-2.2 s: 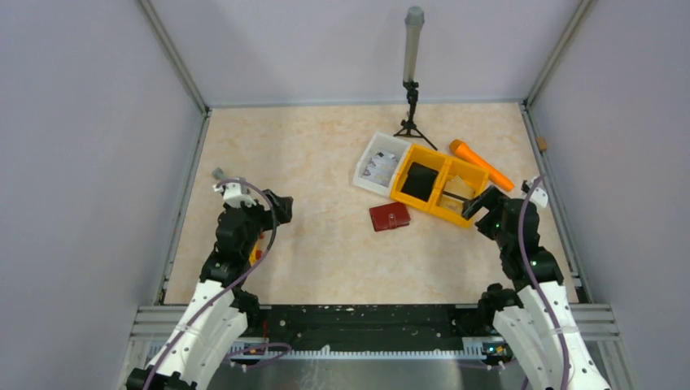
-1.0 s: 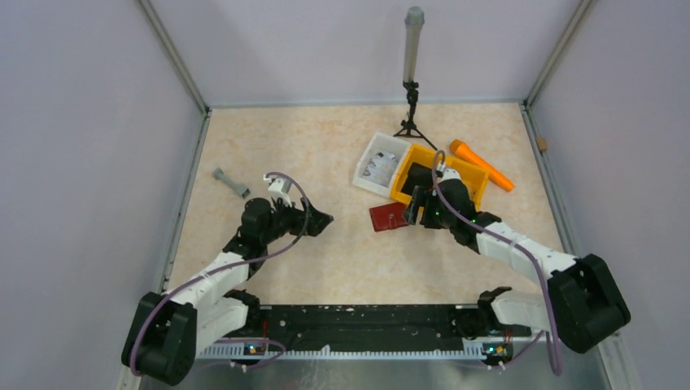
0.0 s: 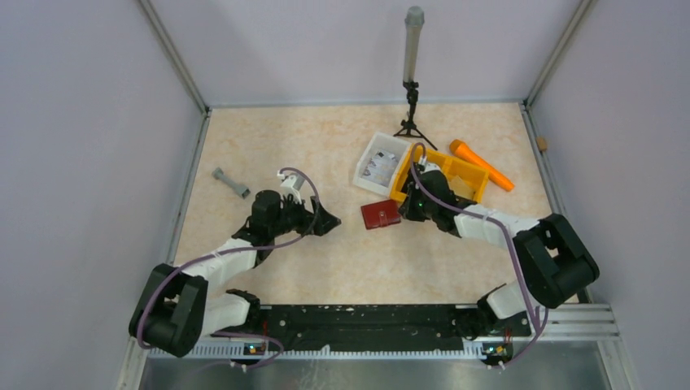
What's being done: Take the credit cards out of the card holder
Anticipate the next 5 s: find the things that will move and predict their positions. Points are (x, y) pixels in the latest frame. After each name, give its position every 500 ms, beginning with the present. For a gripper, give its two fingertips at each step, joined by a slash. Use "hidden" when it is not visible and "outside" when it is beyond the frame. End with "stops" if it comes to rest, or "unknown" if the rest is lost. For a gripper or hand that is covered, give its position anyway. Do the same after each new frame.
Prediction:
red card holder: (381, 214) (378, 214) (376, 223) (369, 230) (365, 236) (369, 242) (369, 242) (367, 243) (361, 245) stops
robot's left gripper: (321, 218)/(340, 221) (323, 216)/(341, 220) (330, 216)/(344, 225) (340, 214)/(349, 226) (352, 222)/(353, 233) (350, 217)/(356, 227) (327, 233)/(346, 233) (336, 253)/(353, 250) (348, 252)/(354, 251) stops
robot's right gripper: (399, 211)/(399, 211) (389, 207)/(389, 207) (383, 212)/(383, 212) (374, 216)/(374, 216) (365, 219)/(365, 219) (361, 217)/(376, 206) (380, 238)/(398, 231) (376, 242)/(386, 239) (371, 247)/(373, 246) (363, 245)/(367, 244) (365, 250)/(372, 249)

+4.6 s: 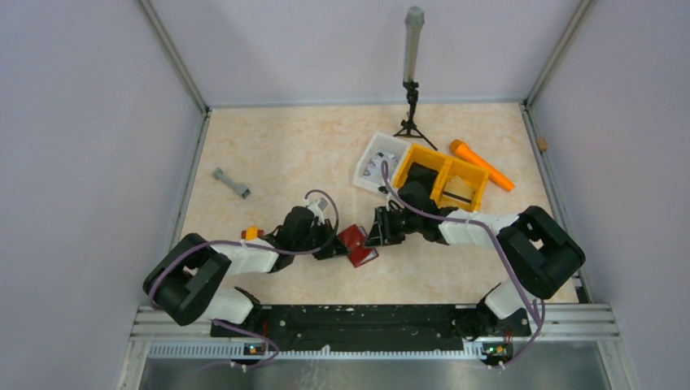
red card holder: (358, 246) (359, 241) (359, 234) (357, 227) (354, 230) (352, 231) (350, 231) stops
robot's left gripper: (350, 252)/(350, 252) (350, 249)/(350, 249) (352, 241)/(352, 241) (341, 232)/(350, 233) (344, 226)/(348, 227) (343, 226)/(346, 227) stops
robot's right gripper: (364, 246)/(369, 245) (361, 249)/(375, 248) (363, 238)/(366, 236) (363, 232)/(364, 232) (359, 233)/(359, 233) (359, 235)/(359, 234) (358, 236)/(363, 233) (355, 231)/(365, 227) (347, 235)/(360, 230) (347, 234)/(361, 227) (365, 223)/(371, 221)

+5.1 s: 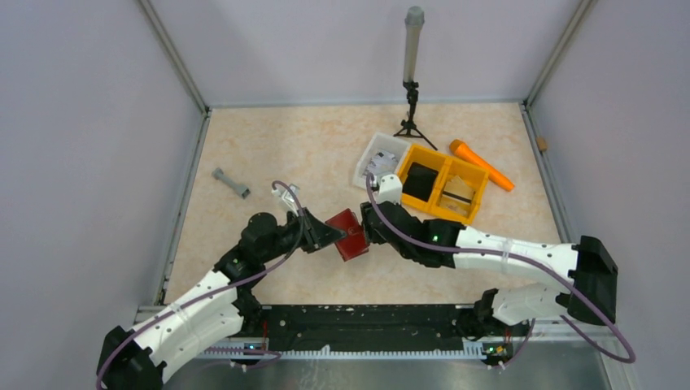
red card holder: (348, 235) (348, 234) (344, 228) (341, 229) (339, 233) (336, 232) (341, 234) (351, 230) (352, 230) (356, 230) (369, 231)
robot's right gripper: (364, 223)/(378, 219) (369, 222)/(390, 214) (345, 218)/(365, 216) (341, 221)/(354, 221) (344, 228)/(349, 227) (373, 229)/(375, 229) (384, 238)/(409, 229) (363, 240)/(376, 226) (380, 211)/(383, 209) (373, 215)/(373, 215) (378, 217)/(378, 217)

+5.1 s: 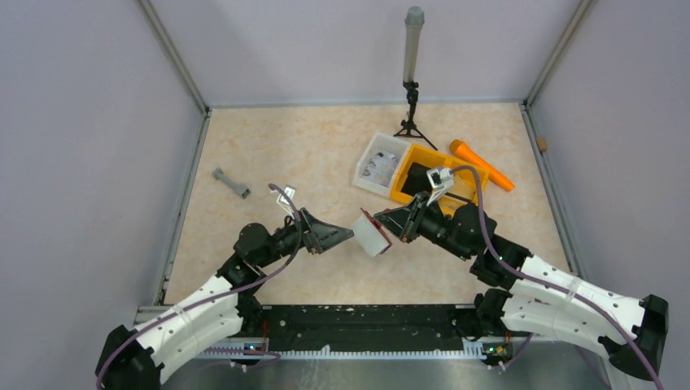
red card holder: (373, 232) (364, 226) (360, 199) (357, 196) (363, 190) (355, 199) (354, 200) (353, 207) (358, 216) (358, 233) (360, 256)
robot's left gripper: (346, 231)/(352, 232) (335, 229)/(343, 237) (344, 232)/(345, 237) (351, 228)/(350, 232) (352, 220)/(348, 226) (354, 219)/(351, 225) (355, 217)/(351, 223) (353, 212)/(347, 221) (346, 215)/(345, 216) (348, 232)/(348, 232) (355, 254)/(356, 254)
robot's right gripper: (377, 215)/(377, 215) (377, 198)/(377, 198) (375, 164)/(375, 164) (370, 161)/(370, 161) (369, 161)/(369, 161) (367, 164)/(367, 164) (359, 169)/(359, 169) (353, 180)/(353, 180) (366, 191)/(366, 191) (365, 215)/(365, 215) (380, 242)/(382, 243)

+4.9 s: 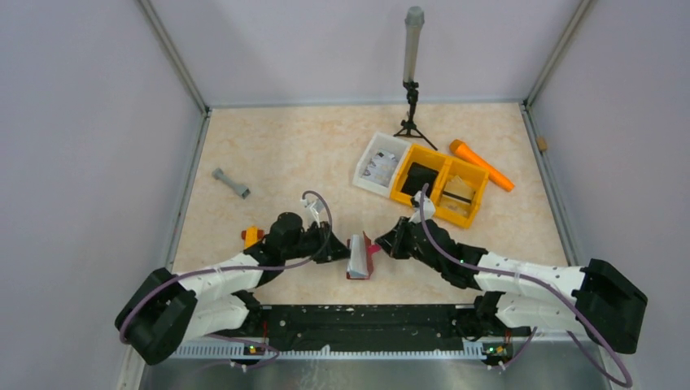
robot's right gripper: (378, 239)/(378, 239) (381, 244)/(403, 247) (369, 253)/(394, 251) (352, 254)/(380, 249) (344, 254)/(371, 247) (357, 256)/(368, 254) (370, 260)/(373, 259) (374, 262)/(378, 262) (370, 264)/(390, 262) (363, 265)/(386, 260) (372, 260)/(379, 259)

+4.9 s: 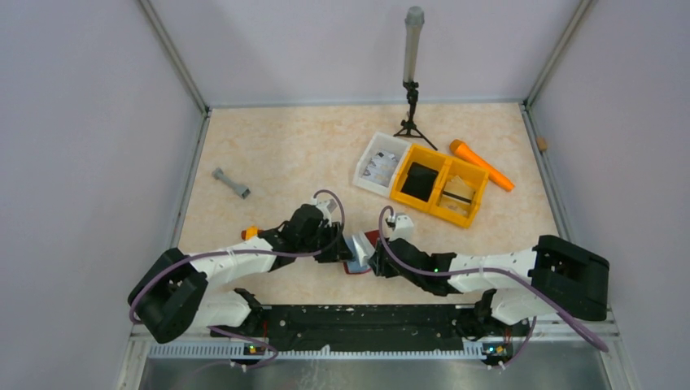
robot's right gripper: (371, 260)/(378, 259) (375, 260)/(383, 259) (371, 262)/(387, 261) (382, 258)/(401, 255) (350, 251)/(358, 248) (357, 257)/(363, 256) (368, 262)/(373, 261) (364, 259)/(379, 256) (355, 256)/(370, 252) (356, 258)/(371, 254) (364, 262)/(379, 258)

